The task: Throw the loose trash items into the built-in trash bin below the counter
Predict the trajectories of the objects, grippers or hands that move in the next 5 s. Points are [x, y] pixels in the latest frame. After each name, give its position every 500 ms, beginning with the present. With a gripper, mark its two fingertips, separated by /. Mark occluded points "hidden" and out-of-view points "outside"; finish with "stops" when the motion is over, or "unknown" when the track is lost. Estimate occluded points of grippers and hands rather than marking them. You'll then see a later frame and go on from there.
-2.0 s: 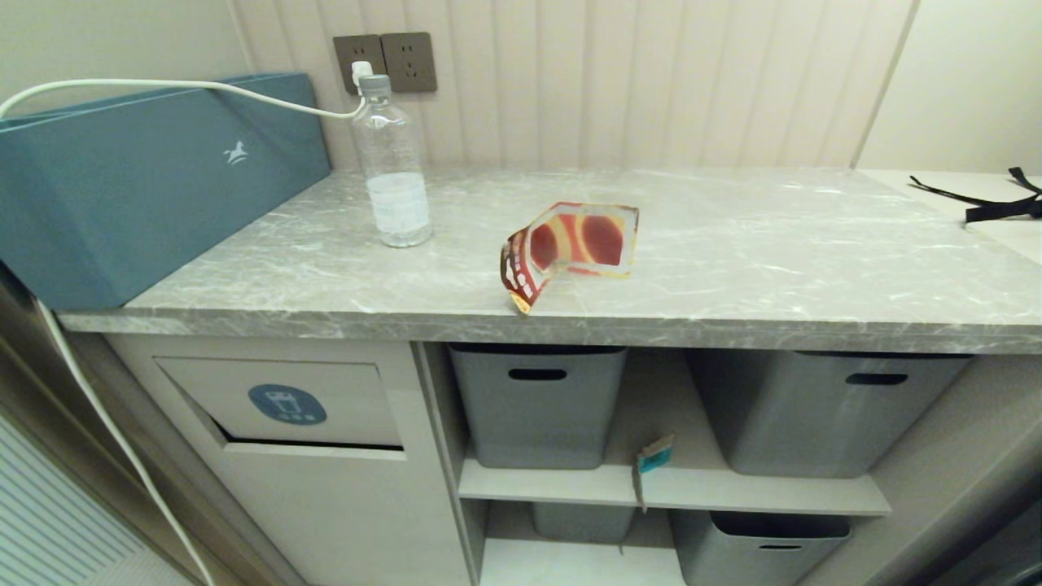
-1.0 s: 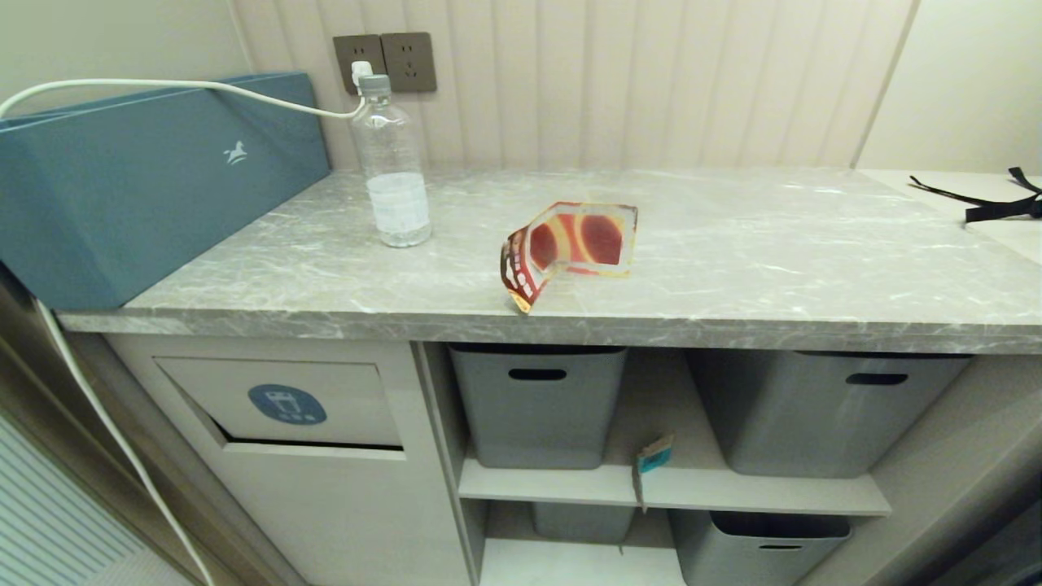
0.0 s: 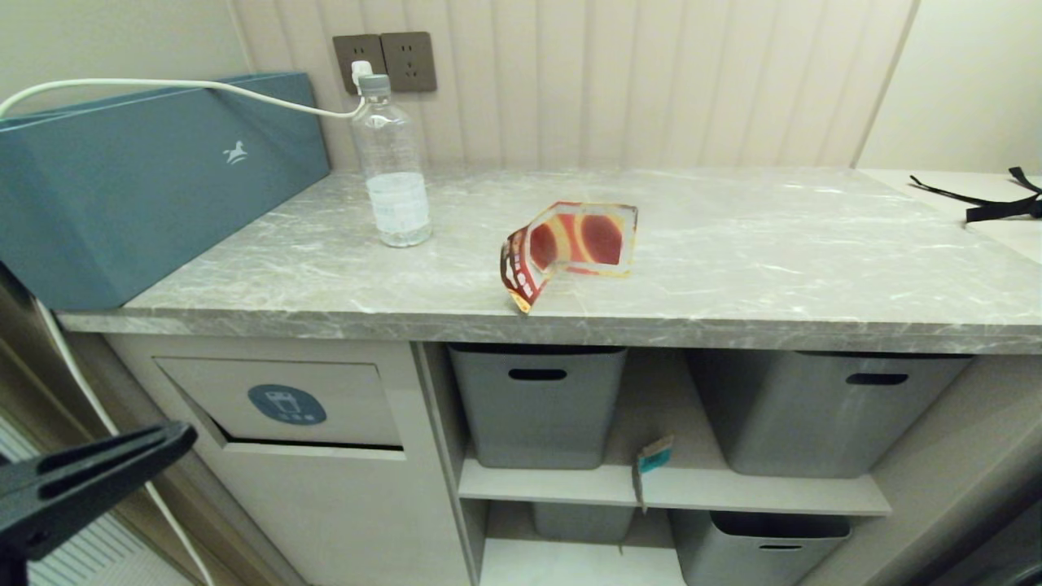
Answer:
red and yellow snack wrapper: [568, 249] [568, 249] [568, 249] [568, 249] [568, 249] [569, 250] [570, 252] [494, 232] [261, 307] [173, 392] [150, 471]
robot's left gripper: [220, 440]/[222, 443] [314, 303]/[342, 360] [389, 287]/[432, 362] [461, 242]/[510, 309] [520, 235]/[571, 299] [539, 244]/[571, 280] [563, 255]/[564, 257] [501, 241]/[503, 243] [244, 295]/[247, 296] [78, 466]/[82, 466] [115, 505]/[118, 503]

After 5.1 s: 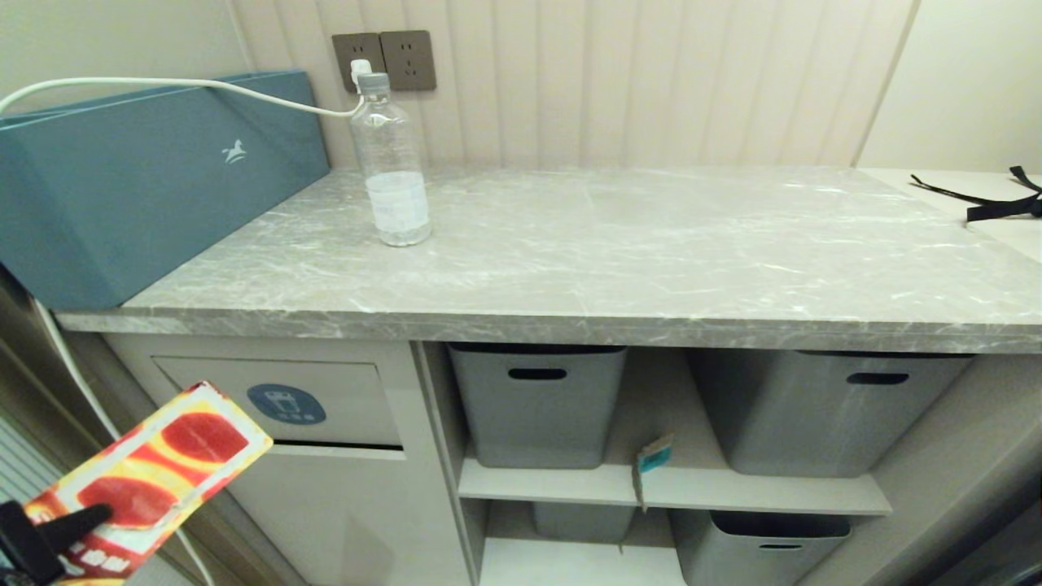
red and yellow snack wrapper: [147, 482] [144, 505] [150, 518] [190, 507] [216, 508] [227, 514] [233, 509] [243, 496] [253, 484] [268, 459] [284, 433]
robot's left gripper: [118, 517]/[121, 515] [113, 552]/[116, 550] [113, 562]/[116, 560] [161, 550]/[163, 548] [189, 559]/[191, 556] [197, 559]/[199, 557] [187, 571]/[189, 569] [190, 577]/[193, 575] [221, 532]/[222, 529] [250, 495]/[251, 493] [272, 468]/[273, 466]

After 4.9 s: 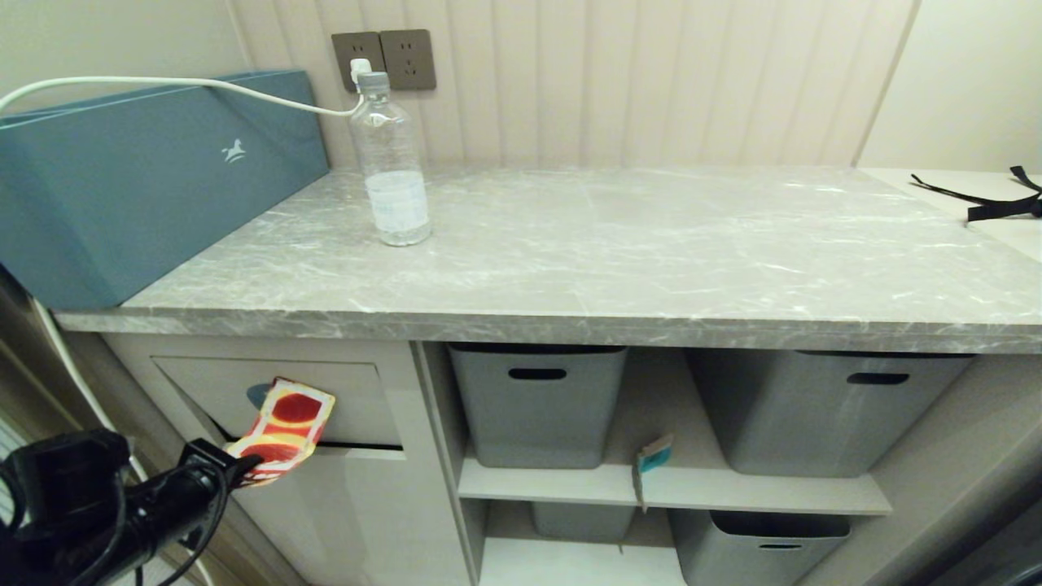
red and yellow snack wrapper: [283, 433] [290, 429] [295, 413] [315, 401] [332, 397] [343, 396] [348, 397] [348, 400] [345, 406] [337, 413] [332, 410]
trash bin flap with blue sticker: [280, 400] [280, 400] [285, 391] [288, 377] stops
robot's left gripper: [268, 470]/[269, 468] [285, 456]/[286, 455] [300, 428]/[301, 426] [330, 411]/[330, 409] [349, 398]/[350, 396] [360, 395]/[360, 393] [359, 398]/[360, 396] [352, 405]/[362, 385] [344, 421]/[365, 382] [307, 440]/[340, 397] [299, 439]/[331, 392]

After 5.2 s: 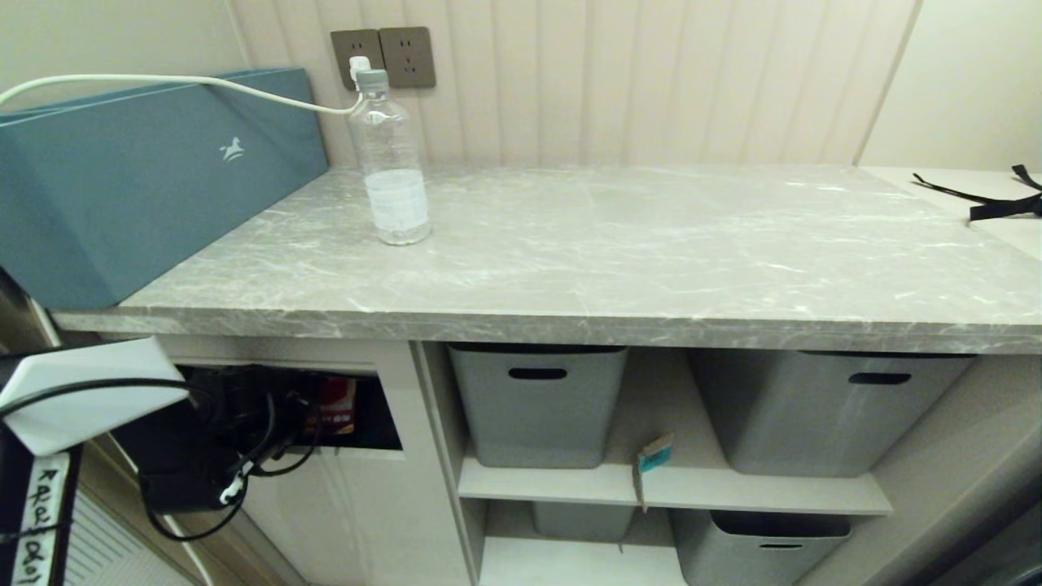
red and yellow snack wrapper: [331, 409] [353, 418] [362, 428] hidden hidden hidden hidden hidden hidden hidden hidden
trash bin flap with blue sticker: [290, 368] [289, 371] [287, 379] [285, 388] [281, 398] stops
robot's left gripper: [306, 430]/[339, 383] [319, 443]/[355, 395] [295, 448]/[334, 395] [258, 462]/[296, 408] [227, 506]/[230, 503] [181, 542]/[184, 541] [178, 514]/[181, 515] [145, 566]/[148, 567] outside outside outside

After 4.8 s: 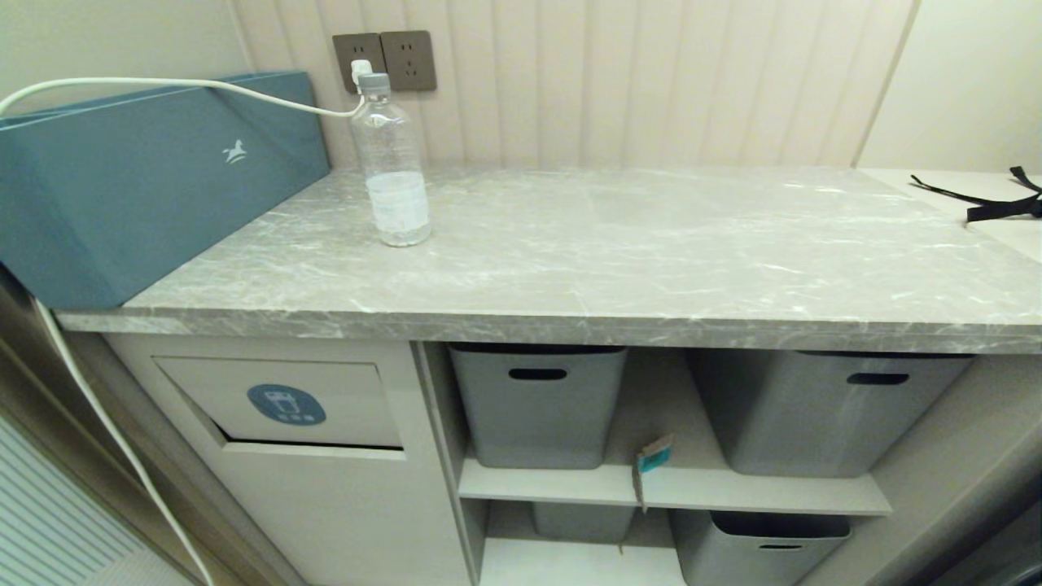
robot's left gripper: outside outside outside outside outside [146, 303]/[149, 304] [248, 157]/[250, 158] [301, 156]/[345, 166] [317, 154]/[382, 169] [339, 162]/[407, 177] [367, 163]/[434, 178]

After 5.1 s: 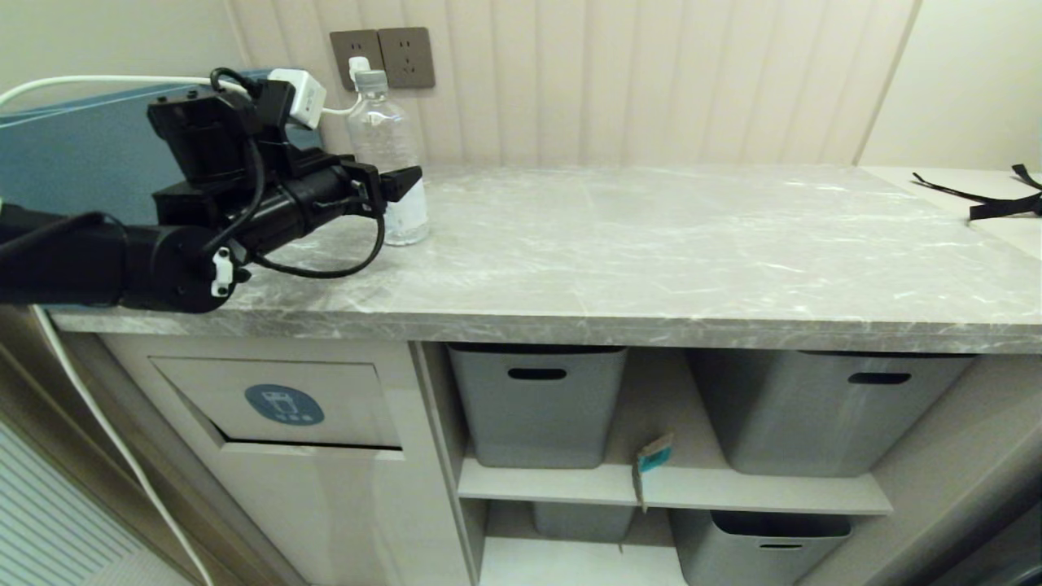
clear plastic bottle: [392, 168] [392, 168] [390, 163] [372, 134] [167, 169] hidden hidden hidden hidden hidden hidden
robot's left gripper: [371, 162]/[437, 177] [390, 153]/[455, 167] [405, 158]/[446, 167] [405, 149]/[438, 156] [229, 91]/[278, 99] outside/[66, 422] outside outside stops

